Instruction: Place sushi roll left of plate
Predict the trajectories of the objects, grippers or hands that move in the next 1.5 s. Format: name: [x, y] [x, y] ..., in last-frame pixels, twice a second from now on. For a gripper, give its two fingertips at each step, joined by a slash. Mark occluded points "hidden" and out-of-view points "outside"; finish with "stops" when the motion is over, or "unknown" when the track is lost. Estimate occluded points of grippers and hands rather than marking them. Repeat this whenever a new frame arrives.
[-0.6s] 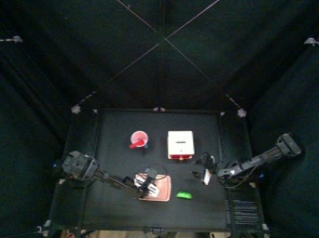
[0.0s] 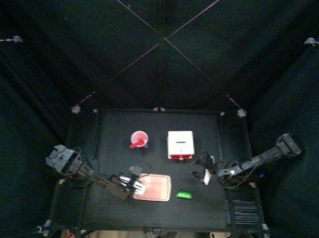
sushi roll: [140, 188] [128, 188] stops
robot's left gripper: [133, 180]/[142, 185] [122, 181]/[130, 184] stops

